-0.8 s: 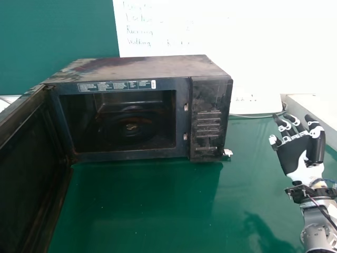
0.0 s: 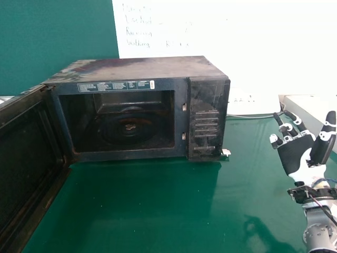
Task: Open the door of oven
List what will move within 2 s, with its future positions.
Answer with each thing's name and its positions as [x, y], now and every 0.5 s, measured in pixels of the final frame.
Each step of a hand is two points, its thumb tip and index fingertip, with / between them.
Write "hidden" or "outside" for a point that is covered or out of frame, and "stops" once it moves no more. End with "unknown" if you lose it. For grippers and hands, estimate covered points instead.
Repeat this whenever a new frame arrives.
right robot hand: [332, 112]/[285, 112] [329, 112]/[285, 111] [326, 112]/[285, 110] stops

